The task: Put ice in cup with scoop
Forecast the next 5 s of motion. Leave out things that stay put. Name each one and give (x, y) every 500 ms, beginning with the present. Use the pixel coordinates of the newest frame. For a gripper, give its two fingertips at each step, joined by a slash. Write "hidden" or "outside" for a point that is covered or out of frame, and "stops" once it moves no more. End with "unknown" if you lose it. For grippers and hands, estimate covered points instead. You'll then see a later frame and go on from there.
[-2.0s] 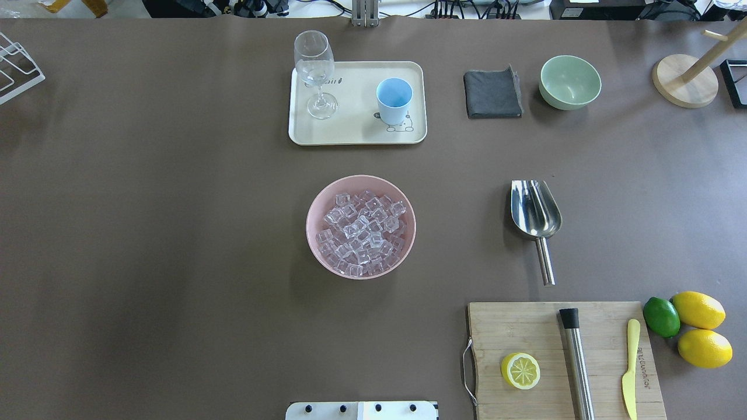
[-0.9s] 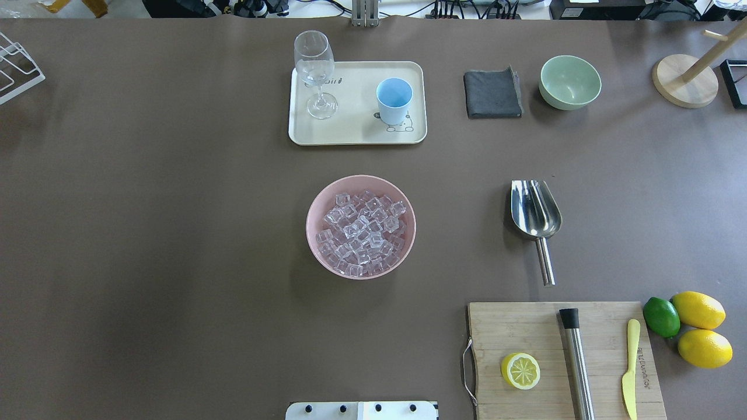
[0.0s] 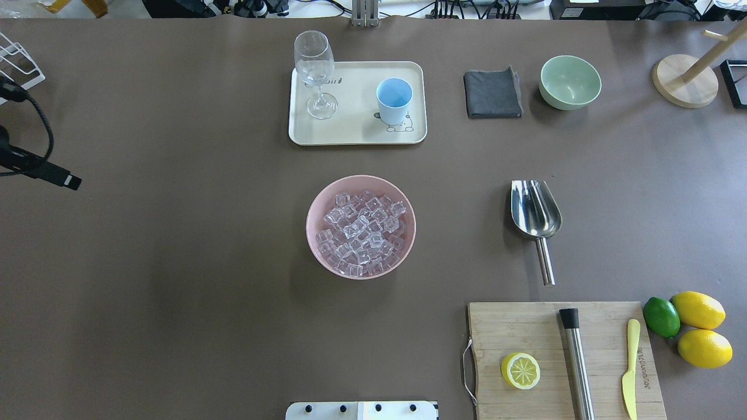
robot's left gripper: (39, 169)/(73, 183) (135, 187)/(157, 212) (183, 177)/(194, 216) (229, 167)/(229, 211) (254, 176)/(246, 219) (280, 183)/(272, 225) (302, 200)/(292, 241) (296, 206)/(285, 248) (296, 201)/(286, 242) (300, 204)/(292, 246) (306, 209)/(298, 250)
robot's right gripper: outside outside (745, 162)/outside (641, 188)/(690, 195) (576, 229)/(623, 235) (545, 253)/(591, 257) (526, 272)/(571, 274) (527, 279)/(567, 279) (525, 279)/(563, 278) (528, 280)/(559, 279) (529, 280)/(556, 279)

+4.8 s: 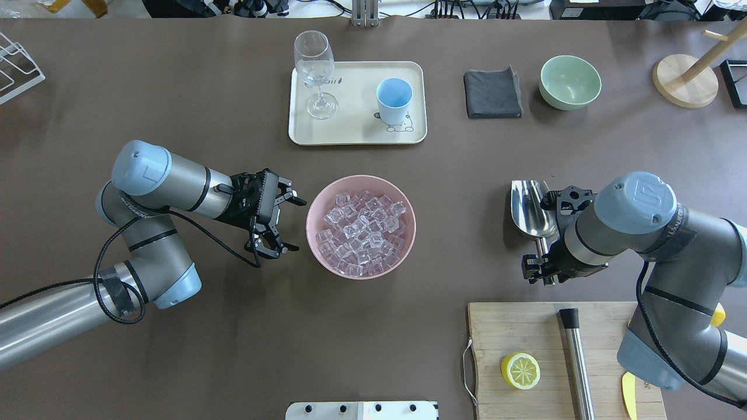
metal scoop: (537, 222) (537, 222) (537, 222) (537, 221) (537, 215) (537, 198) (537, 168) (537, 137) (525, 142) (501, 180) (479, 215)
robot's left gripper: (303, 207)/(296, 249) (308, 210)/(301, 252) (309, 210)/(302, 251) (310, 208)/(302, 250) (312, 210)/(307, 251) (315, 214)/(310, 256) (315, 214)/(310, 256) (309, 214)/(304, 255) (303, 211)/(299, 252) (301, 208)/(298, 249) (306, 208)/(304, 250)
robot's right gripper: (529, 280)/(557, 279) (530, 280)/(556, 279) (531, 279)/(554, 278) (530, 278)/(549, 277) (534, 277)/(544, 276) (556, 251)/(566, 249) (583, 207)/(593, 203) (589, 181)/(598, 174) (570, 182)/(576, 173) (551, 215)/(556, 205) (548, 255)/(552, 244)

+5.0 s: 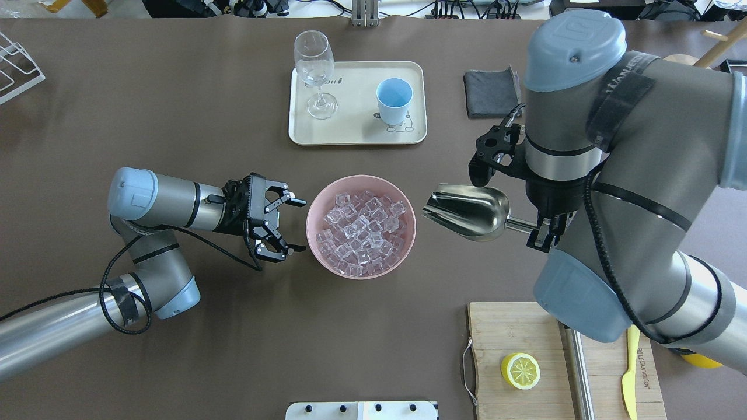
metal scoop: (480, 215) (469, 222) (449, 226) (430, 229) hidden hidden hidden hidden hidden hidden hidden
robot's right gripper: (549, 253)/(554, 243) (534, 259)/(540, 248) (515, 258)/(521, 247) (506, 275)/(511, 264) (494, 276)/(500, 265) (481, 276)/(487, 265) (473, 278)/(479, 268) (461, 274)/(467, 263) (449, 269)/(455, 259) (441, 269)/(447, 259) (431, 266)/(437, 256)

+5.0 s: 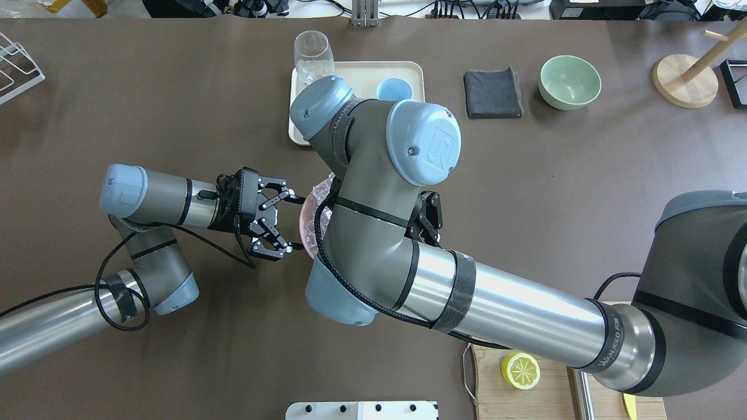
metal scoop: hidden hidden (379, 238) (381, 238) (380, 236) (376, 232) (370, 226) (364, 220) (363, 209) (368, 194) (396, 170)
clear ice cubes: hidden hidden (349, 232) (345, 231) (342, 227) (338, 222) (333, 216) (328, 210) (339, 204) (365, 197) (397, 177)
robot's left gripper: (305, 205)/(303, 247) (303, 204)/(302, 246) (302, 204)/(301, 246) (302, 204)/(300, 246) (301, 202)/(299, 244) (299, 201)/(297, 243) (299, 201)/(296, 242) (298, 200)/(296, 242) (290, 198)/(287, 239) (266, 182)/(263, 223) (261, 176)/(258, 218)
robot's right gripper: (432, 267)/(437, 257) (433, 265)/(438, 255) (438, 265)/(442, 254) (437, 262)/(441, 252) (441, 261)/(444, 250) (439, 258)/(442, 248) (439, 258)/(442, 247) (435, 255)/(437, 244) (425, 242)/(428, 231) (428, 235)/(431, 224) (452, 216)/(456, 206)

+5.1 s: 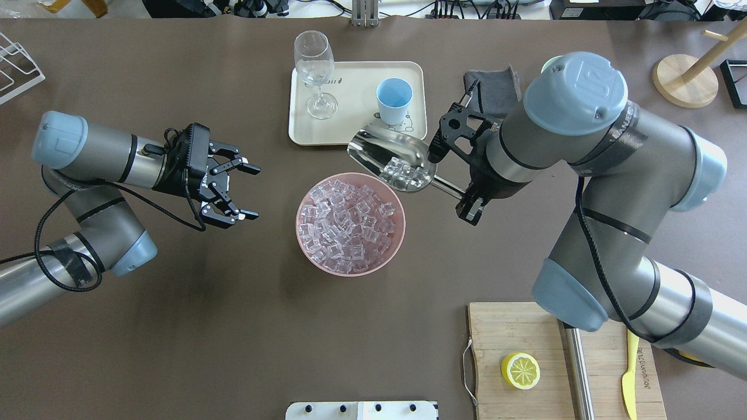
metal scoop: (403, 165) (436, 140) (464, 116) (448, 108) (435, 103) (432, 102) hidden hidden hidden hidden hidden
clear ice cubes: (403, 171) (434, 143) (460, 117) (443, 108) (426, 101) hidden hidden hidden hidden hidden hidden
robot's left gripper: (260, 175)/(257, 217) (220, 167)/(220, 205) (111, 155)/(126, 185) outside/(6, 168) outside outside outside stops
robot's right gripper: (458, 211)/(463, 202) (497, 184)/(503, 176) (502, 168)/(509, 162) (484, 155)/(492, 150) (473, 147)/(481, 142) (470, 146)/(479, 140) (469, 146)/(478, 140) (463, 143)/(473, 137) (464, 143)/(473, 138) (465, 143)/(474, 138) (470, 146)/(479, 140)

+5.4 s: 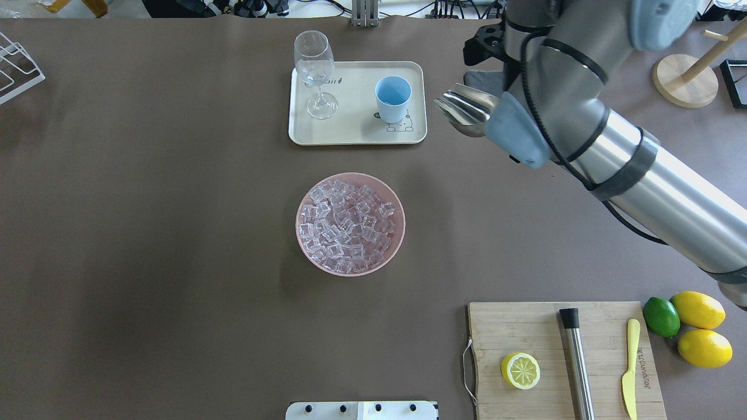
metal scoop: (479, 117) (555, 133) (567, 160) (549, 189) (538, 213) (535, 221) (532, 225) stops
robot's right gripper: (514, 162)/(523, 156) (586, 192)/(597, 188) (587, 221)/(598, 220) (542, 246)/(553, 247) (537, 272)/(547, 272) (533, 281)/(543, 281) (531, 284)/(541, 284) (526, 284)/(540, 284) (510, 283)/(555, 282) (525, 264)/(570, 264) (587, 238)/(633, 234)

